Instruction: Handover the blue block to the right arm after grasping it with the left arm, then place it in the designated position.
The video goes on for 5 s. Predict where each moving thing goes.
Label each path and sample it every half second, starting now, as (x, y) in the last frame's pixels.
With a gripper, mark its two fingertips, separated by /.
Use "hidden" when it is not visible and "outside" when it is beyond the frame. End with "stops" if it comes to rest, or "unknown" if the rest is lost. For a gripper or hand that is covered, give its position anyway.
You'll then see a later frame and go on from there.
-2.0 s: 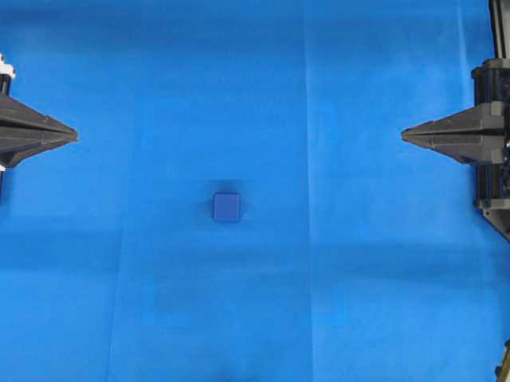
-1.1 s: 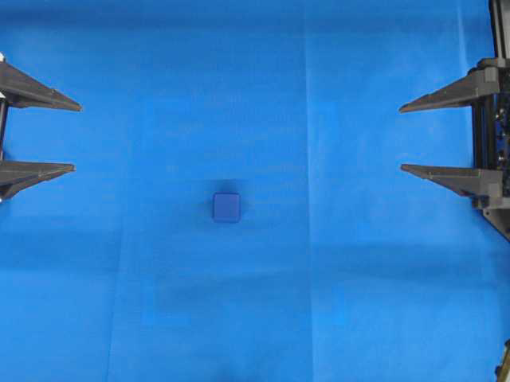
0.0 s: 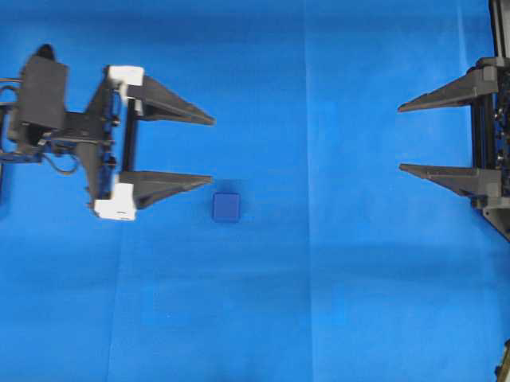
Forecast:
robot's left gripper: (215, 113)/(210, 186) (247, 117)/(243, 189) (252, 143)/(250, 210) (240, 160)/(238, 225) (241, 164)/(239, 229) (241, 164)/(239, 229) (241, 164)/(239, 229) (237, 178)/(235, 239) (236, 189)/(236, 242) (234, 194)/(234, 244) (230, 203)/(230, 231)
robot's right gripper: (410, 176)/(403, 101) (409, 176)/(402, 101) (409, 176)/(403, 101) (409, 177)/(402, 101) (409, 177)/(402, 102) (409, 177)/(402, 102) (408, 177)/(401, 102) (403, 179)/(397, 104) (398, 180)/(391, 107) stops

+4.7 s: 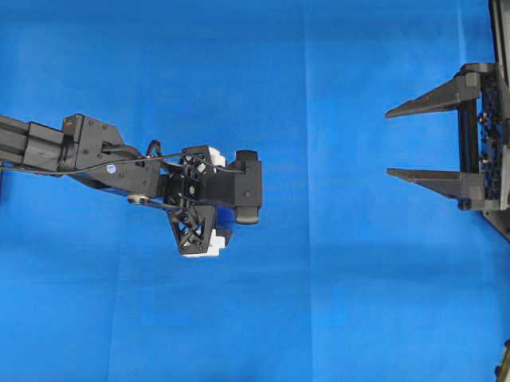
blue block: (226, 207) (223, 206) (219, 205) (213, 195) (207, 185) (206, 182) (207, 179) (208, 176) (210, 167) (201, 160) (199, 159)
robot's left gripper: (234, 195)/(234, 244) (230, 202)/(229, 230) (225, 200)/(225, 228) (224, 186)/(224, 219) (219, 173)/(218, 208) (218, 172)/(217, 208) (218, 171)/(217, 207) (220, 168)/(219, 205) (231, 155)/(228, 195) (217, 146)/(213, 187) (217, 146)/(212, 187)

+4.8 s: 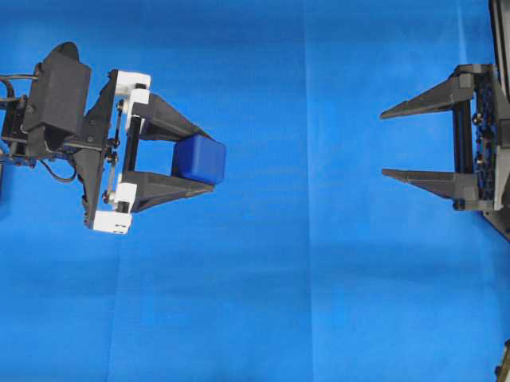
robot's right gripper: (390, 182)/(384, 108) (392, 185)/(388, 105) (390, 184)/(397, 119) (387, 182)/(397, 127) (386, 182)/(395, 127) (384, 183)/(393, 128) (354, 185)/(353, 132) (280, 187)/(268, 132) (210, 192)/(188, 139) (201, 192)/(179, 142) (195, 180)/(184, 156)

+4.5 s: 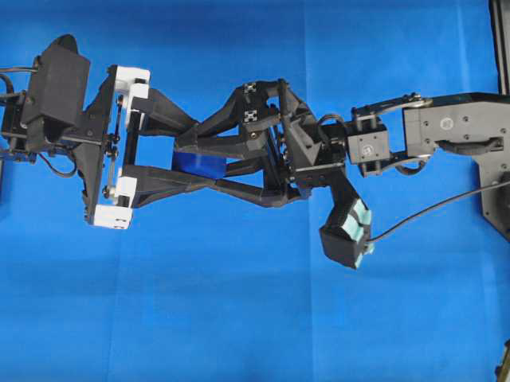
blue block: (200, 154) (201, 152) (202, 151) (222, 148) (270, 144) (314, 140) (339, 136) (341, 137) (348, 136) (354, 135) (354, 135)
robot's left gripper: (217, 140)/(213, 181) (217, 142)/(213, 182) (217, 142)/(213, 183) (219, 128)/(212, 201) (210, 125)/(202, 199) (190, 122)/(181, 196) stops
robot's right gripper: (201, 191)/(179, 143) (195, 180)/(184, 156) (195, 179)/(184, 156) (195, 175)/(185, 155) (235, 175)/(226, 155) (306, 165)/(302, 144) (325, 162)/(322, 141) (327, 164)/(324, 138) (334, 161)/(331, 129) (338, 155)/(336, 124) (338, 155)/(336, 124)

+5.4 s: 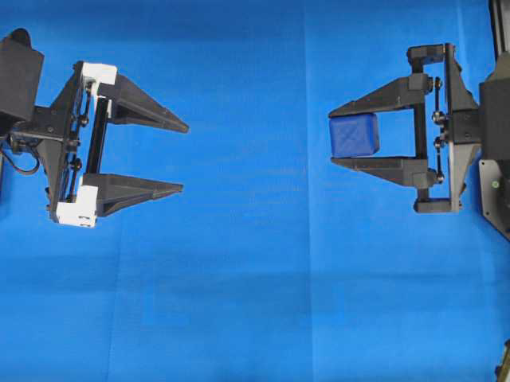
blue block: (354, 135) (355, 135) (367, 136) (355, 143) (331, 160) (280, 187) (234, 208) (220, 215) (219, 216) (218, 216) hidden
robot's right gripper: (337, 155)/(336, 124) (338, 154)/(336, 123) (347, 153)/(348, 125) (344, 157)/(345, 129) (313, 179)/(312, 153) (265, 208)/(264, 185) (223, 228)/(221, 207) (208, 237)/(208, 217) (208, 235)/(208, 216) (208, 235)/(207, 215) (206, 246)/(206, 199)

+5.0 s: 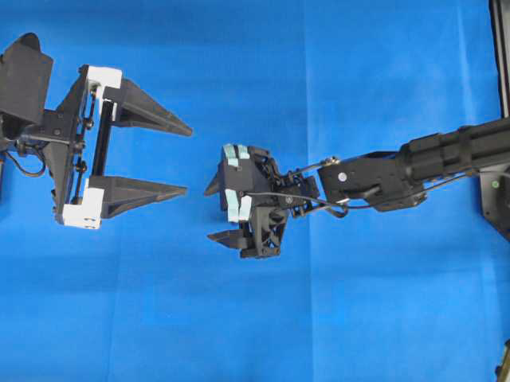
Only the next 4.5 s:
robot's right gripper: (205, 245)/(205, 198) (216, 220)/(218, 167) (255, 190)/(259, 129) (288, 178)/(291, 114) stops

